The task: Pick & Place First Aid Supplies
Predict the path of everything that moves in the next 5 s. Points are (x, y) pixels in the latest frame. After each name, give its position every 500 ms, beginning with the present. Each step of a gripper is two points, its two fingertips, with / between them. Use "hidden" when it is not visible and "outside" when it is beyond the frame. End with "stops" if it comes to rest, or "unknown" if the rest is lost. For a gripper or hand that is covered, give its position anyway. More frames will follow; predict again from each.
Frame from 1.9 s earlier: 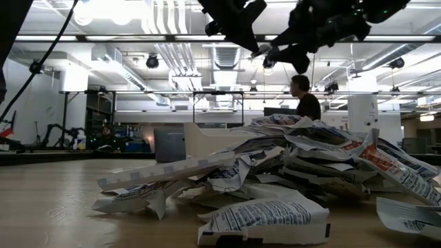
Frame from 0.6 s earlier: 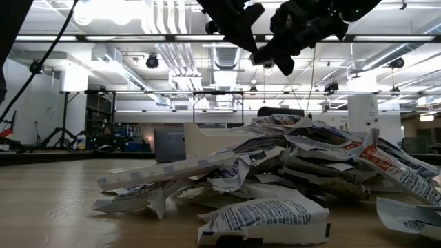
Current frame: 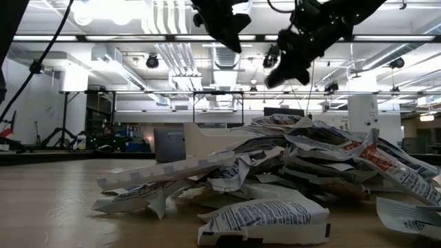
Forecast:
robot's left gripper: (232, 49)/(236, 50) (221, 74)/(225, 74) (205, 65)/(209, 63) (176, 70)/(179, 68) (160, 76)/(162, 72) (155, 90)/(157, 87) stops
robot's right gripper: (270, 84)/(270, 84) (277, 122)/(277, 122) (283, 142)/(283, 142) (280, 140)/(280, 140) (276, 136)/(279, 138) (276, 120)/(279, 122) (281, 99)/(283, 101) (292, 57)/(291, 62) (316, 51)/(313, 57) (317, 46)/(313, 52) (334, 23)/(331, 30)

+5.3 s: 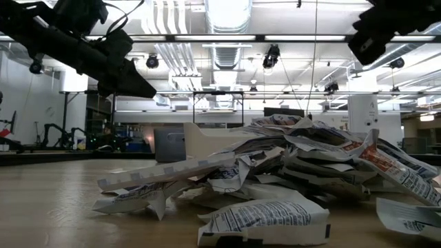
small blue-printed sachet: (132, 190) (132, 190) (132, 190) (132, 190) (132, 190) (132, 190) (132, 190) (132, 190) (133, 190) (143, 173) (192, 89)
robot's left gripper: (153, 93)/(155, 90) (157, 85)/(160, 79) (160, 78)/(163, 72) (145, 61)/(147, 54) (154, 70)/(155, 62) (148, 118)/(149, 112) (140, 155)/(143, 152) (155, 156)/(159, 150) (146, 195)/(151, 194) (150, 196)/(150, 196) (206, 80)/(206, 80)
robot's right gripper: (360, 21)/(356, 27) (357, 33)/(354, 37) (351, 38)/(349, 42) (364, 27)/(361, 31) (364, 26)/(362, 30) (364, 26)/(362, 30) (364, 26)/(362, 30) (365, 30)/(362, 34) stops

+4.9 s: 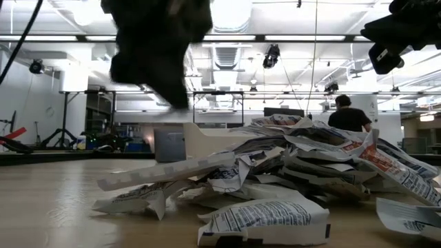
small blue-printed sachet: (174, 112) (252, 22) (268, 28) (270, 20) (269, 21) (267, 23) (266, 23) (266, 23) (269, 35) (273, 60) (271, 101)
robot's left gripper: (190, 109)/(190, 109) (257, 16)/(257, 16) (263, 23)/(263, 23) (265, 15)/(265, 15) (263, 18)/(263, 18) (260, 18)/(260, 18) (260, 17)/(260, 17) (260, 16)/(260, 16) (256, 17)/(258, 17) (225, 30)/(229, 31) (207, 58)/(210, 59)
robot's right gripper: (365, 30)/(362, 34) (360, 13)/(357, 17) (331, 17)/(329, 20) (301, 21)/(300, 23) (281, 21)/(282, 25) (275, 13)/(277, 22) (264, 17)/(267, 26) (266, 24)/(266, 26) (267, 27)/(267, 27) (277, 58)/(277, 58) (274, 111)/(274, 111)

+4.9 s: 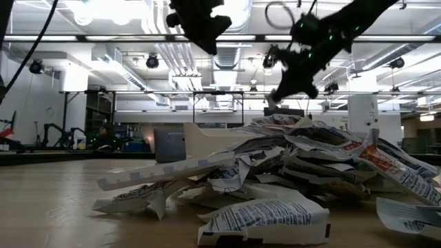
robot's left gripper: (209, 52)/(213, 53) (204, 71)/(208, 70) (183, 64)/(186, 61) (181, 77)/(183, 73) (177, 71)/(178, 69) (168, 63)/(168, 62) (151, 68)/(152, 66) (147, 51)/(147, 49) (138, 27)/(136, 24) (158, 25)/(157, 22) (194, 72)/(193, 70)
robot's right gripper: (273, 102)/(273, 102) (279, 131)/(279, 131) (286, 135)/(286, 135) (287, 135)/(287, 136) (287, 136)/(287, 136) (287, 136)/(287, 136) (285, 135)/(289, 136) (278, 111)/(282, 115) (286, 68)/(289, 73) (293, 35)/(292, 43) (300, 19)/(298, 26)

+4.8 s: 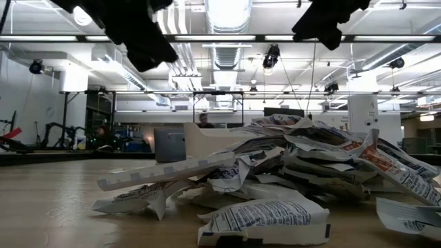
robot's left gripper: (176, 57)/(175, 55) (214, 90)/(214, 88) (239, 106)/(241, 104) (232, 131)/(234, 129) (229, 142)/(232, 140) (231, 142)/(239, 135) (230, 145)/(241, 137) (223, 179)/(234, 176) (224, 180)/(228, 179) (226, 168)/(226, 168) (272, 51)/(272, 51)
robot's right gripper: (293, 32)/(294, 38) (316, 6)/(313, 14) (346, 14)/(341, 22) (362, 17)/(357, 25) (369, 18)/(363, 26) (369, 18)/(363, 26) (369, 18)/(363, 26) (369, 19)/(363, 26) (369, 18)/(363, 27) (369, 19)/(363, 26) (366, 21)/(361, 31)

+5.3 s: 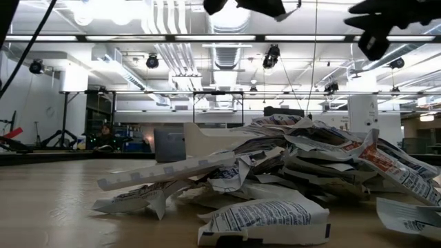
square white printed sachet: (286, 14) (283, 19) (279, 23) (278, 26) (278, 28) (277, 33) (277, 37) (278, 38) (279, 40) (290, 72) (294, 89)
robot's left gripper: (280, 14)/(280, 14) (274, 17)/(274, 17) (272, 21)/(272, 21) (271, 22)/(271, 22) (271, 22)/(271, 22) (272, 22)/(272, 22) (271, 23)/(271, 23) (272, 22)/(274, 22) (249, 20)/(256, 21) (194, 49)/(200, 51) (175, 72)/(182, 70)
robot's right gripper: (346, 13)/(343, 21) (313, 19)/(309, 32) (290, 19)/(289, 36) (277, 22)/(277, 39) (275, 31)/(276, 36) (279, 41)/(279, 41) (279, 42)/(279, 42) (279, 37)/(279, 37) (282, 45)/(282, 45) (293, 74)/(293, 74) (293, 107)/(293, 107)

